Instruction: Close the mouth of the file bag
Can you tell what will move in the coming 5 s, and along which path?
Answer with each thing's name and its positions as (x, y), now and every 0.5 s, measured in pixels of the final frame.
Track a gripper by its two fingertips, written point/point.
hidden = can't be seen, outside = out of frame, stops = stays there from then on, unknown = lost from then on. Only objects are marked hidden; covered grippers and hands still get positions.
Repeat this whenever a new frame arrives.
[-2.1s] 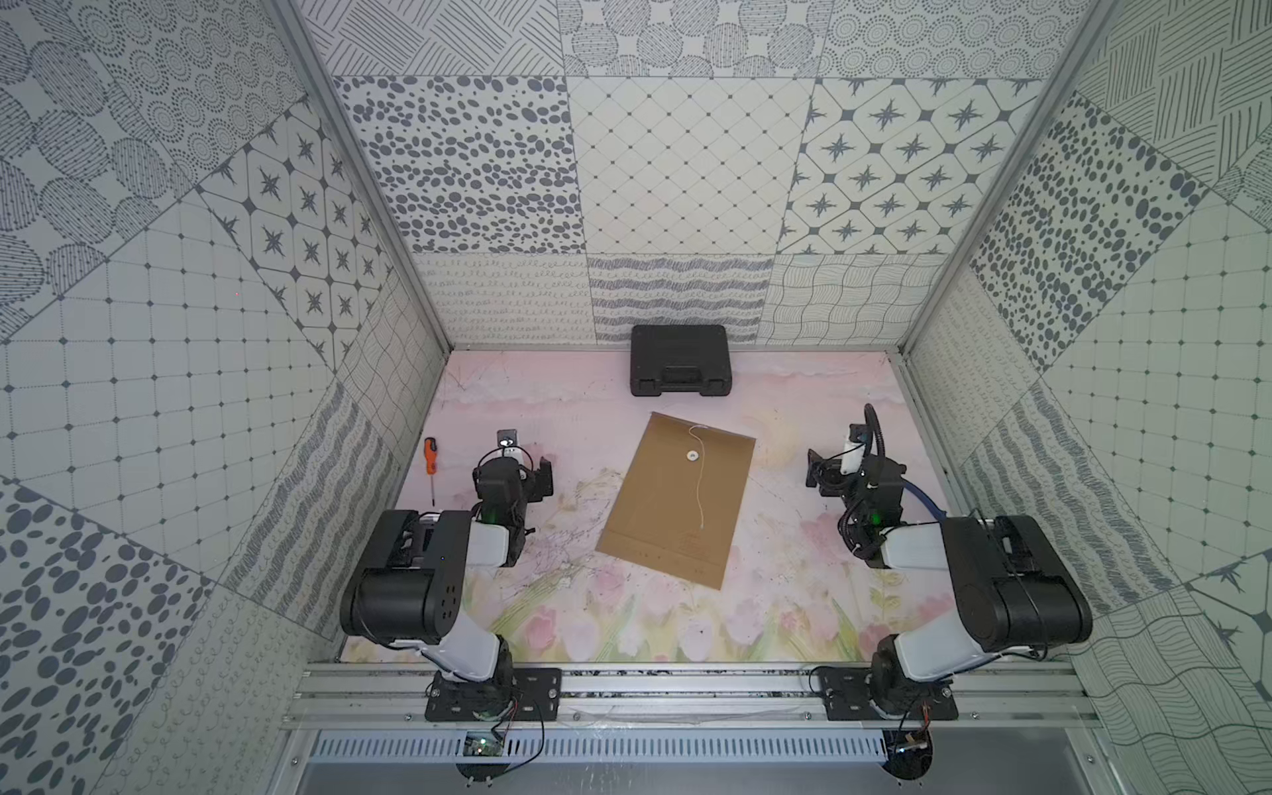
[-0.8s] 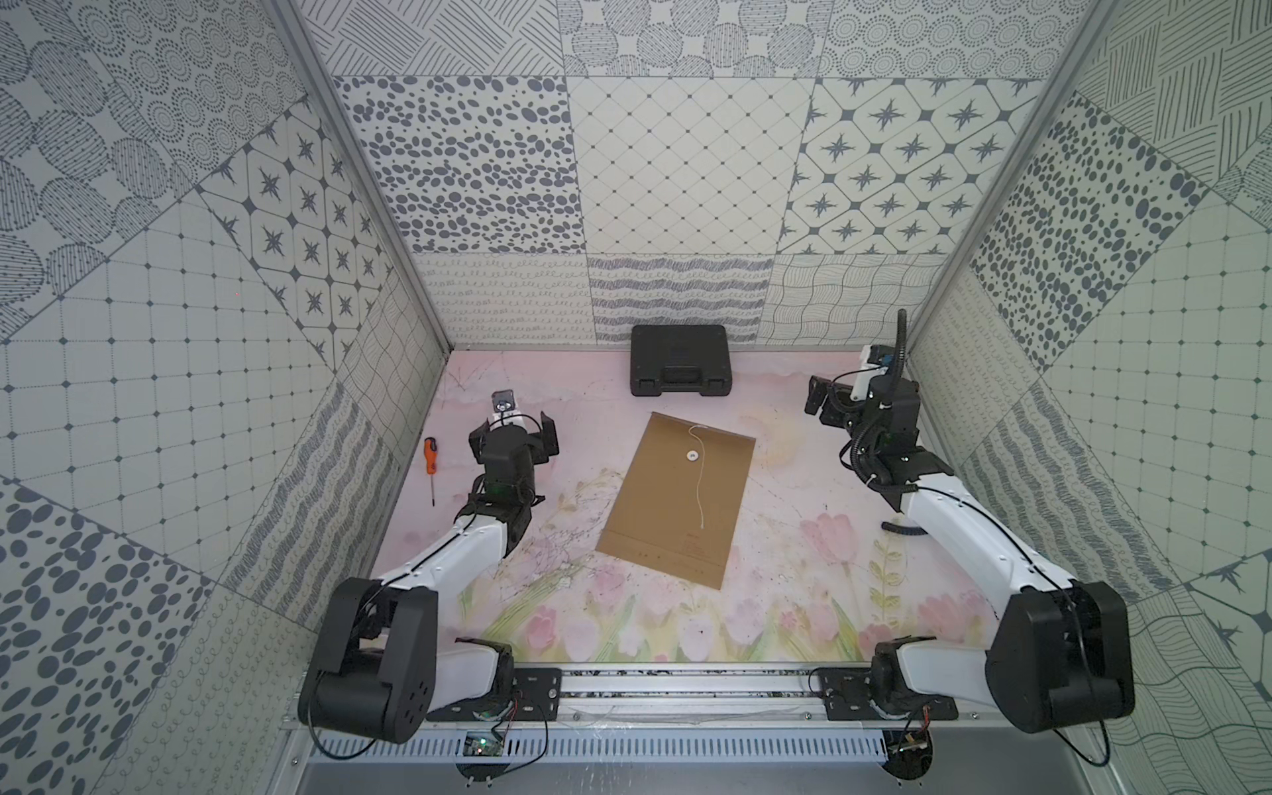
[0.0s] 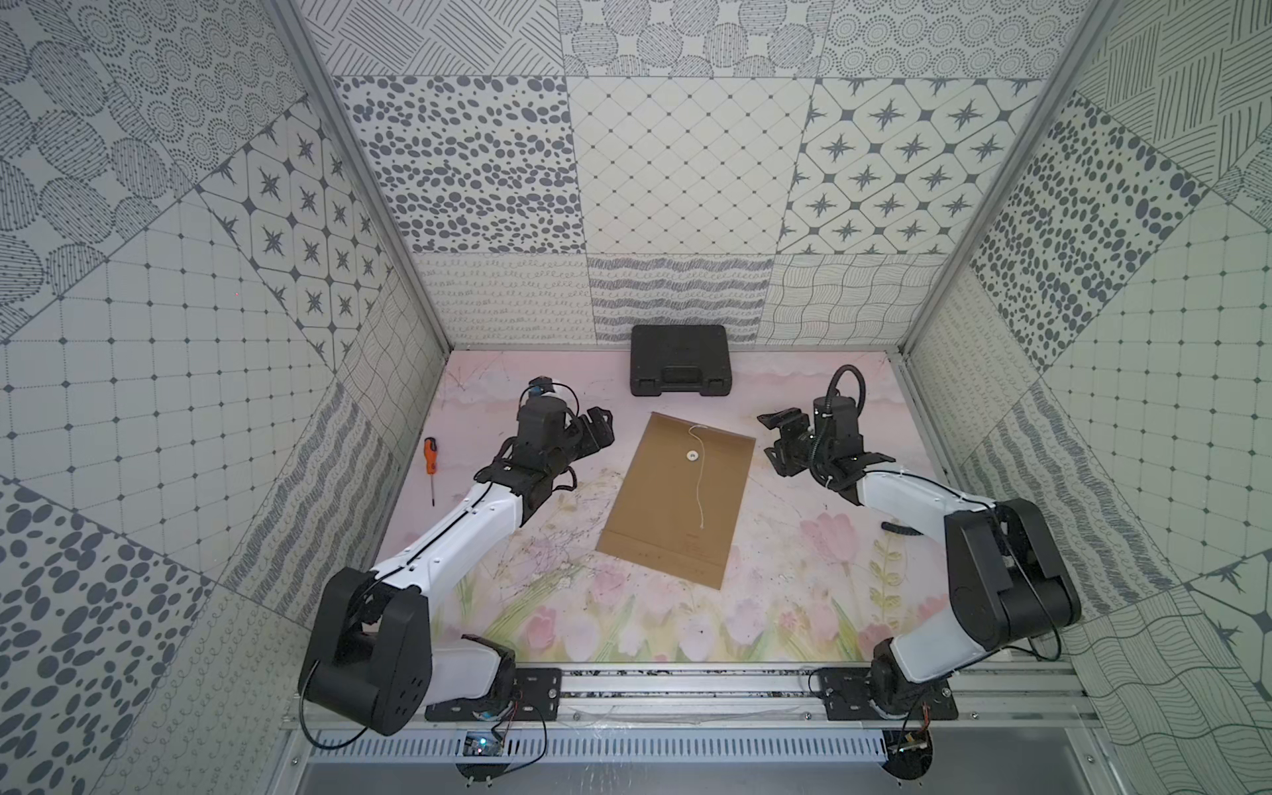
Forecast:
brown paper file bag with string closure: (678, 499) (678, 500) (678, 500) (678, 501) (682, 505) (686, 509) (686, 504) (680, 473) (680, 449) (691, 443) (703, 437)
robot's left gripper: (571, 430)/(609, 415) (615, 445)/(652, 434) (620, 445)/(655, 435) (598, 432)/(630, 417) (593, 430)/(622, 408) (611, 435)/(625, 422) (625, 419)/(625, 419) (628, 385)/(628, 385) (642, 378)/(642, 378) (642, 362)/(642, 362) (631, 351)/(636, 357)
robot's right gripper: (759, 417)/(765, 449) (749, 435)/(749, 461) (746, 434)/(746, 450) (748, 442)/(748, 443) (725, 413)/(725, 414) (717, 414)/(718, 414) (717, 413)/(719, 417) (749, 399)/(769, 402) (734, 395)/(746, 393) (742, 387)/(742, 385) (758, 380)/(758, 380)

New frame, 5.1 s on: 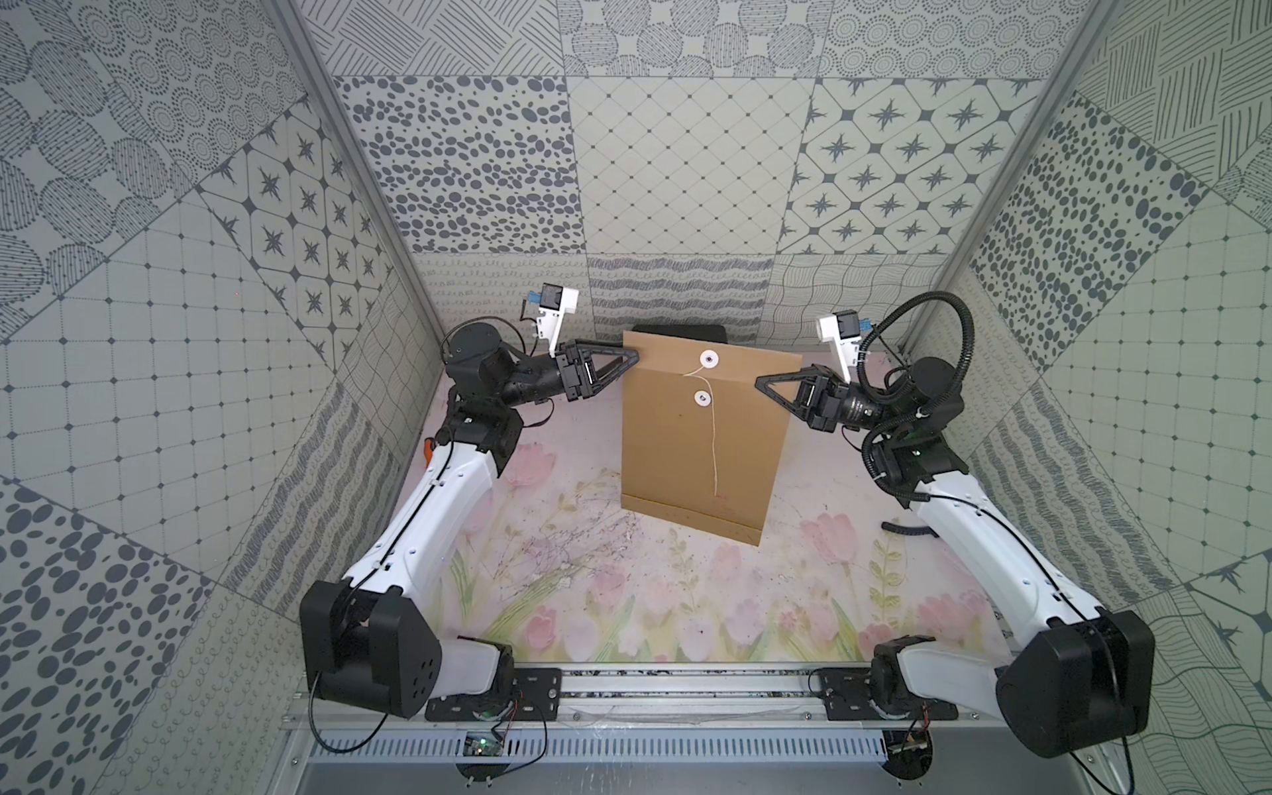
brown paper file bag with string closure: (706, 435) (699, 445) (693, 445) (674, 387) (674, 356) (695, 370) (705, 380) (703, 372) (696, 353) stops
robot's left gripper: (632, 351)/(637, 356) (655, 359)/(657, 365) (660, 368)/(660, 369) (634, 316)/(635, 316) (625, 277)/(625, 277) (655, 293)/(655, 293) (669, 306)/(670, 307) (666, 299)/(666, 299) (662, 283)/(663, 284) (668, 288)/(668, 288) (676, 290)/(676, 290)
robot's right gripper: (756, 382)/(756, 381) (754, 381)/(753, 381) (753, 383)/(753, 382) (769, 391)/(781, 381) (702, 406)/(725, 394) (693, 327)/(721, 313) (659, 358)/(673, 341) (676, 445)/(687, 431) (722, 414)/(741, 404) (720, 401)/(736, 390) (717, 398)/(728, 391)

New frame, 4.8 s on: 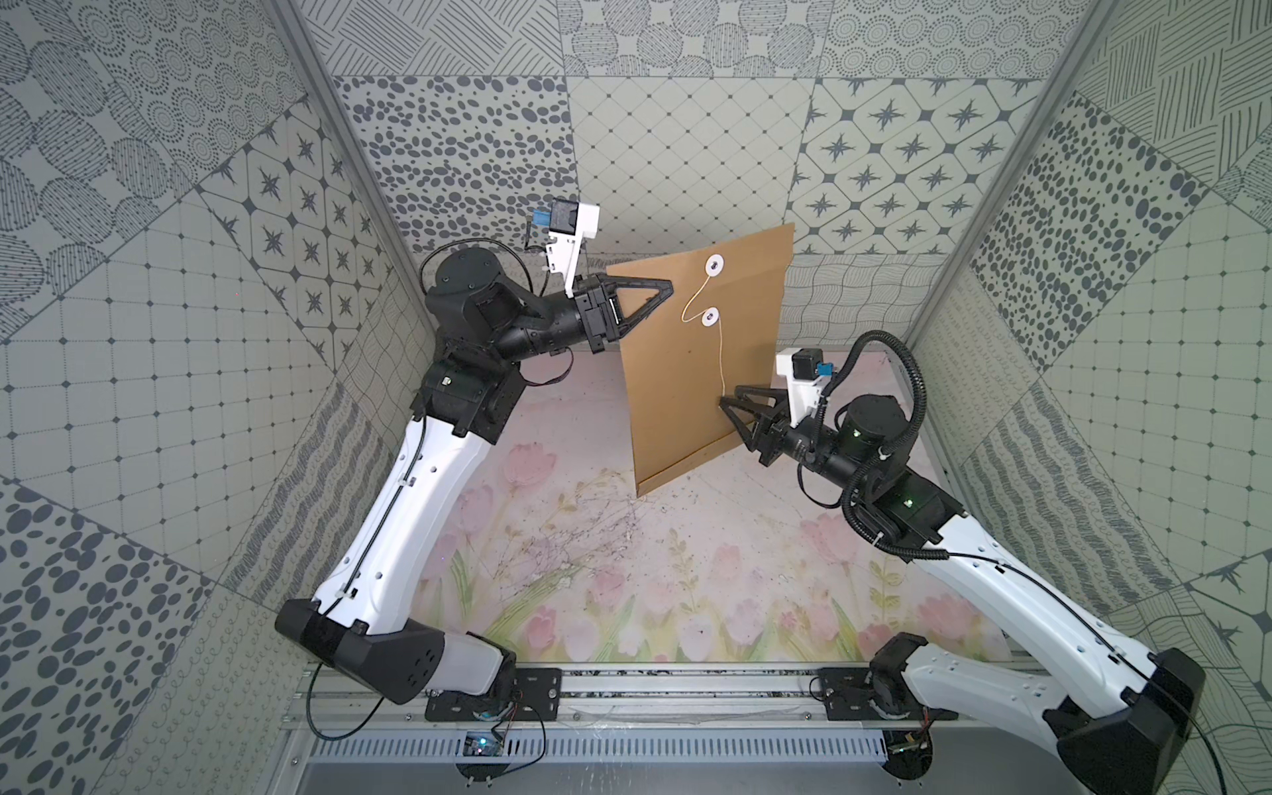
brown paper file bag with string closure: (702, 354) (703, 354) (704, 356) (700, 366) (694, 376) (689, 367) (694, 360) (701, 364) (703, 364) (703, 367) (698, 390)
robot's left gripper: (670, 287)/(671, 287) (683, 292)/(683, 292) (691, 296)/(691, 296) (672, 293)/(673, 294) (668, 304)/(668, 304) (664, 294)/(664, 294) (675, 291)/(675, 292) (688, 299)/(688, 299) (696, 302)/(697, 302) (699, 304)/(700, 304) (683, 314)/(684, 314)
robot's right gripper: (720, 402)/(735, 392) (710, 395)/(719, 390) (710, 386)/(712, 385) (707, 408)/(708, 407) (699, 427)/(700, 426) (701, 431)/(722, 414) (714, 408)/(735, 395) (711, 405)/(725, 396) (707, 398)/(714, 393) (712, 391)/(714, 390) (737, 391)/(739, 391)

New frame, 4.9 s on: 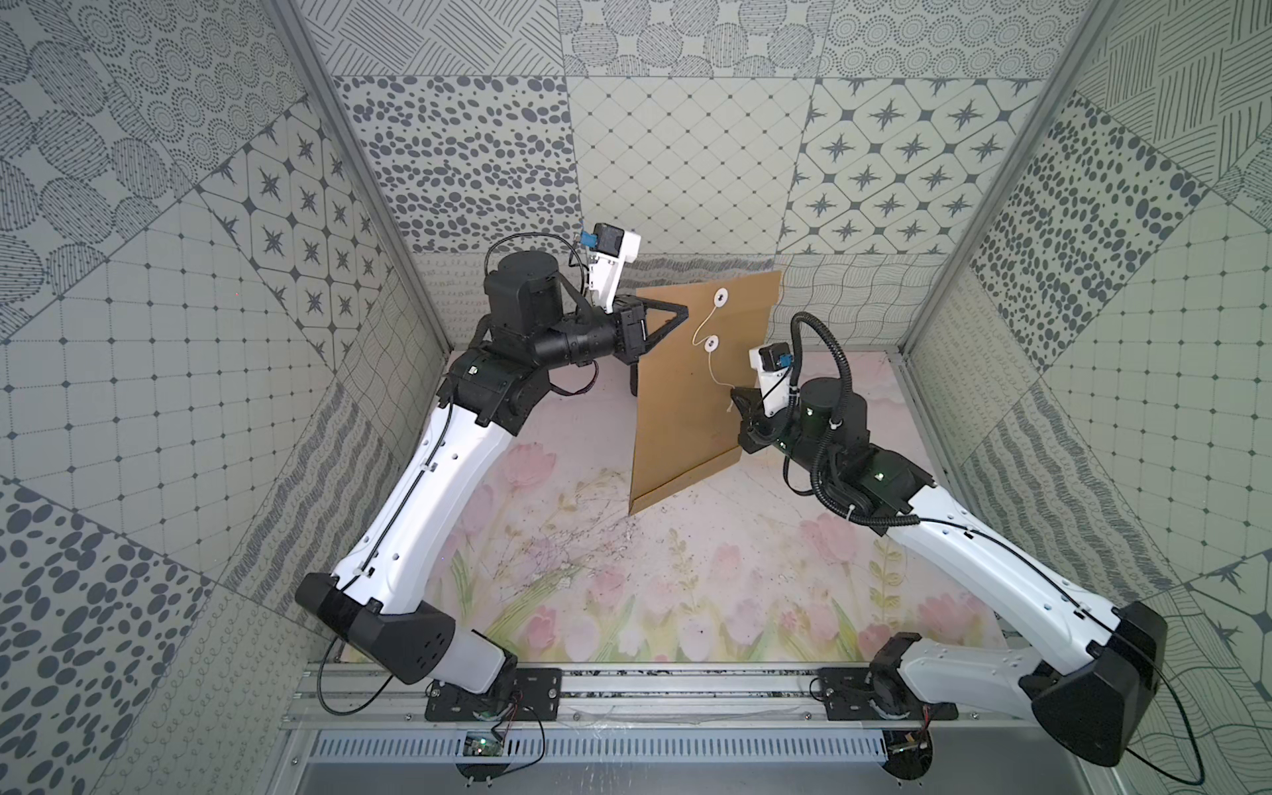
brown paper file bag with string closure: (702, 388) (674, 407) (666, 427) (666, 412) (675, 389) (691, 370) (702, 375) (709, 381) (713, 392) (724, 414) (733, 419)
robot's left gripper: (685, 312)/(686, 312) (676, 337)/(677, 337) (668, 354)/(668, 355) (659, 337)/(660, 337) (663, 316)/(664, 316) (674, 296)/(675, 296) (680, 297)/(680, 297) (683, 304)/(683, 304) (693, 320)/(694, 320) (703, 338)/(703, 338) (720, 348)/(720, 348)
robot's right gripper: (733, 392)/(735, 391) (765, 365)/(767, 365) (774, 345)/(775, 345) (745, 373)/(746, 372) (697, 405)/(698, 404) (685, 427)/(687, 426) (700, 418)/(701, 417) (735, 413)/(736, 413) (738, 412)/(739, 412) (727, 410)/(729, 409) (726, 396)/(727, 396)

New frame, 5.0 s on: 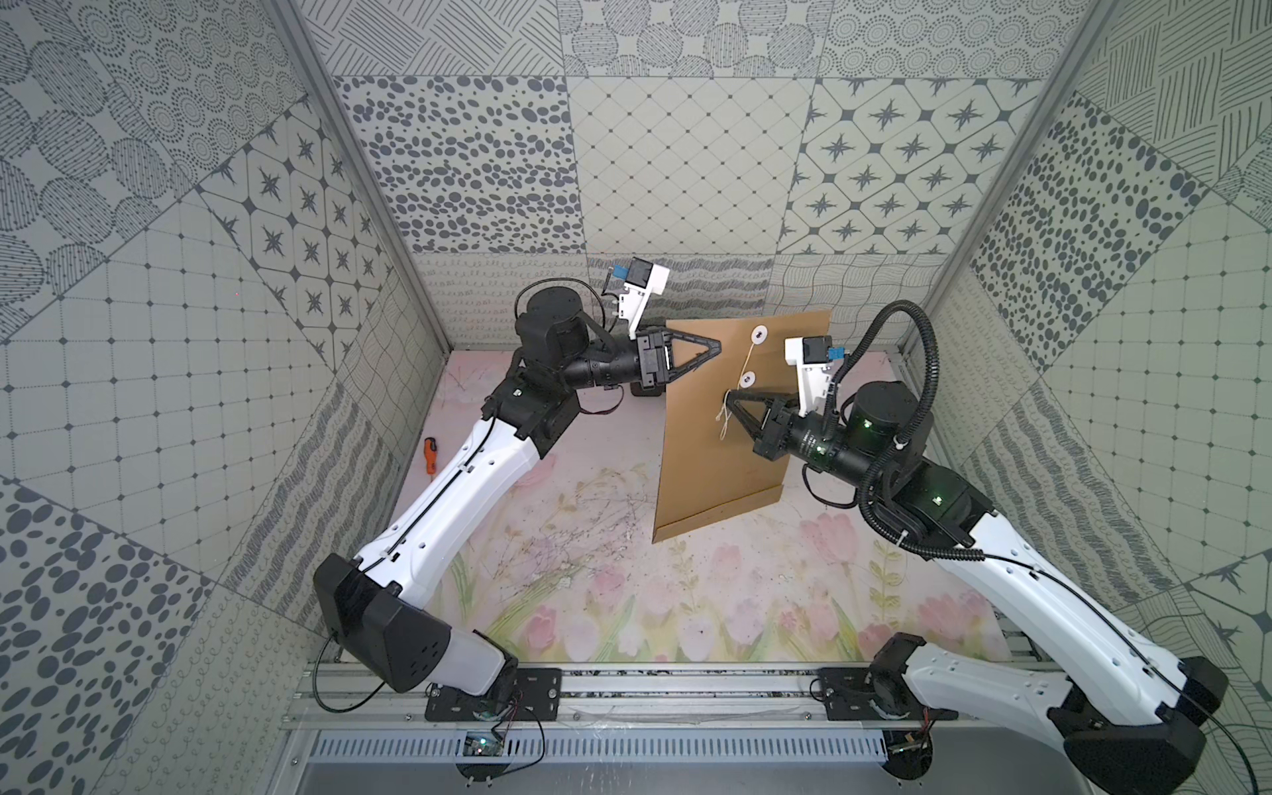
brown paper file bag with string closure: (733, 419) (733, 415) (739, 419) (726, 395) (716, 372) (698, 353) (698, 374) (704, 388) (710, 378) (713, 374) (702, 349)
robot's left gripper: (719, 347)/(719, 347) (726, 354)/(726, 354) (711, 344)/(711, 344) (703, 330)/(704, 330) (683, 298)/(683, 299) (661, 275)/(661, 275) (663, 293)/(663, 293) (667, 299)/(667, 299) (665, 322)/(665, 323) (673, 336)/(672, 336) (662, 328)/(662, 329)
robot's right gripper: (725, 397)/(726, 396) (726, 398)/(727, 398) (735, 409)/(736, 409) (763, 403)/(765, 402) (757, 433)/(781, 425) (757, 438)/(787, 430) (764, 350)/(784, 345) (761, 349)/(762, 348) (770, 340)/(770, 339) (772, 334)/(772, 334) (783, 345)/(788, 344)

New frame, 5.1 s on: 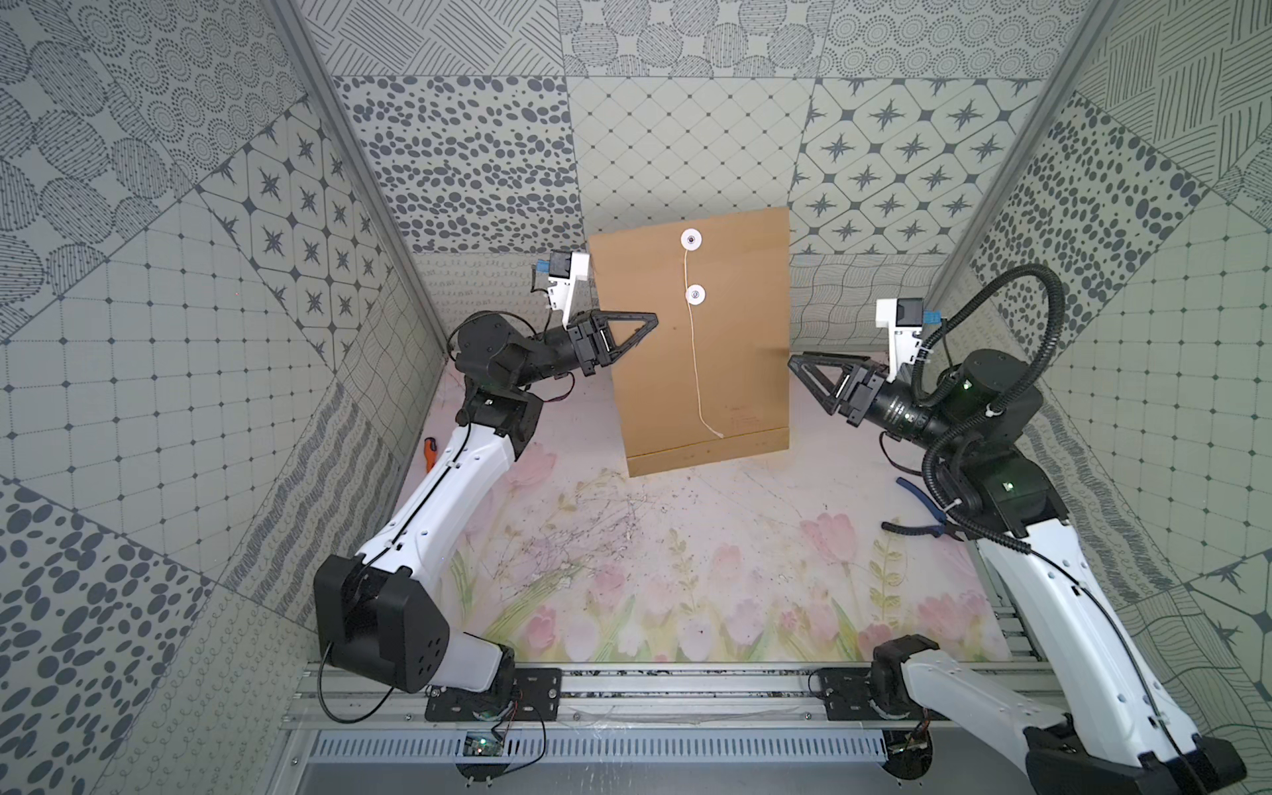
brown paper file bag with string closure: (698, 340) (682, 316) (681, 314) (684, 312) (690, 307) (695, 311) (706, 336) (710, 340) (712, 344) (707, 357) (700, 376)
robot's left gripper: (656, 319)/(656, 319) (646, 295)/(646, 295) (653, 291)/(653, 291) (663, 290)/(663, 290) (673, 293)/(673, 292) (674, 293)/(674, 293) (674, 303)/(674, 302) (680, 316)/(680, 316) (680, 326)/(680, 326) (677, 341)/(677, 342) (674, 360)/(674, 361)
robot's right gripper: (788, 361)/(799, 359) (699, 430)/(720, 414) (692, 411)/(716, 394) (692, 393)/(710, 381) (689, 380)/(700, 373) (695, 379)/(697, 378) (679, 424)/(680, 423) (714, 420)/(715, 420) (737, 415)/(738, 415) (768, 390)/(770, 389) (790, 352)/(792, 352)

